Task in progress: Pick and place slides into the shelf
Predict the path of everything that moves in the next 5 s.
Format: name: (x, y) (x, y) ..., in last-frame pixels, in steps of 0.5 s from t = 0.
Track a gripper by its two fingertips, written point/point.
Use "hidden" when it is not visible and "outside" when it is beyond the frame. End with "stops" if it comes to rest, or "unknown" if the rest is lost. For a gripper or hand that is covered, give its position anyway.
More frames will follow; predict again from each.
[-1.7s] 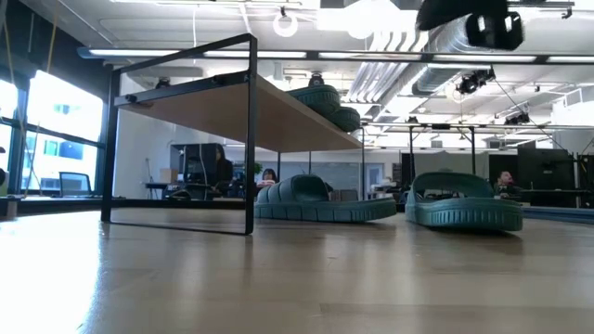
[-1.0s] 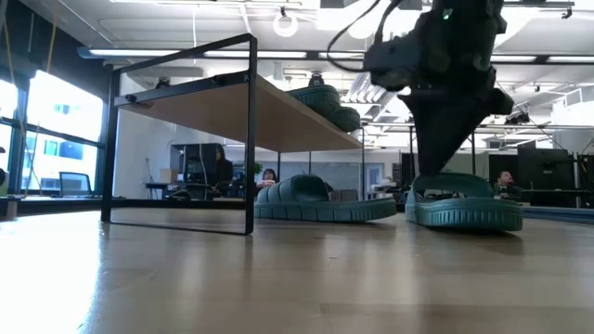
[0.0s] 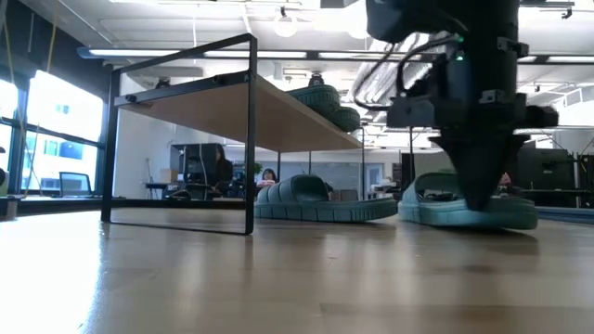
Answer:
green slide sandal: (467, 203) (473, 203) (475, 202) (475, 202) (467, 202) (447, 201) (426, 200) (413, 200) stops
robot's right gripper: (476, 208)/(476, 208) (521, 191)/(521, 191) (482, 136)/(482, 136) (508, 213)/(508, 213) (523, 236)/(523, 236) (522, 223)/(522, 223) (488, 221)/(488, 221) (458, 222)/(458, 222) (489, 213)/(489, 213) (482, 209)/(482, 209) (509, 148)/(509, 148)

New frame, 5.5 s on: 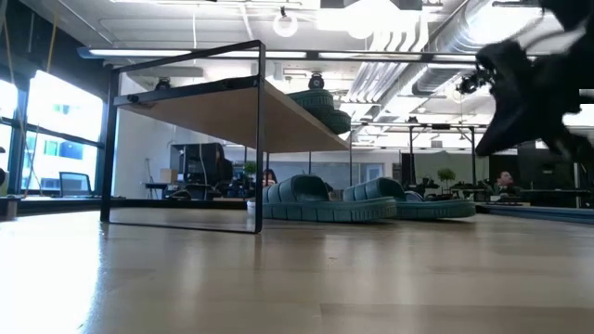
green slide sandal: (408, 200) (408, 200) (408, 200) (386, 200) (358, 199) (338, 199) hidden hidden hidden hidden (321, 198)
green slide sandal: (322, 201) (322, 201) (322, 201) (322, 201) (322, 201) (322, 201) (322, 201) (322, 201) (316, 201) (302, 201) (288, 200)
robot's right gripper: (475, 154)/(475, 154) (501, 199)/(501, 199) (475, 211)/(475, 211) (445, 213)/(445, 213) (409, 215)/(409, 215) (378, 213)/(378, 213) (380, 193)/(380, 193) (403, 162)/(403, 162) (385, 217)/(385, 217) (365, 218)/(365, 218) (360, 212)/(360, 212)

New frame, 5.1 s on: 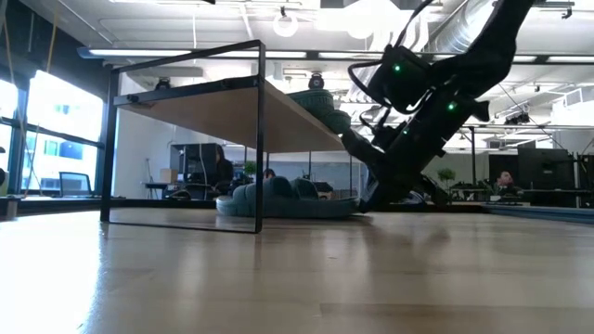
robot's right gripper: (361, 212)/(361, 212) (371, 196)/(371, 196) (380, 201)/(380, 201) (367, 202)/(367, 202) (384, 175)/(384, 175) (383, 125)/(383, 125) (380, 121)/(380, 121) (379, 117)/(379, 117) (381, 111)/(381, 111) (394, 120)/(394, 120) (395, 120)/(395, 120)

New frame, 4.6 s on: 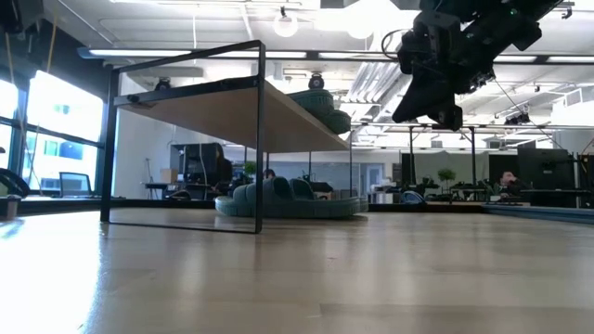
robot's right gripper: (395, 120)/(395, 120) (395, 120)/(395, 120) (394, 120)/(394, 120) (394, 120)/(394, 120) (395, 120)/(395, 120) (397, 98)/(397, 98) outside outside outside outside outside

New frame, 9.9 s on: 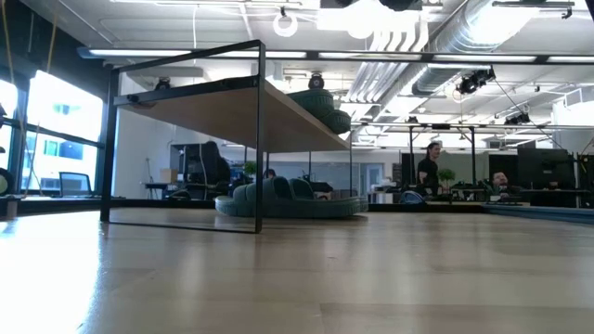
pink slide sandal: hidden hidden hidden hidden hidden hidden (450, 6) (455, 42) (481, 132) (414, 175) (376, 192)
robot's right gripper: outside outside outside outside outside outside outside (504, 28)/(506, 33) (537, 110)/(540, 115) (460, 171)/(462, 176) (419, 187)/(425, 202)

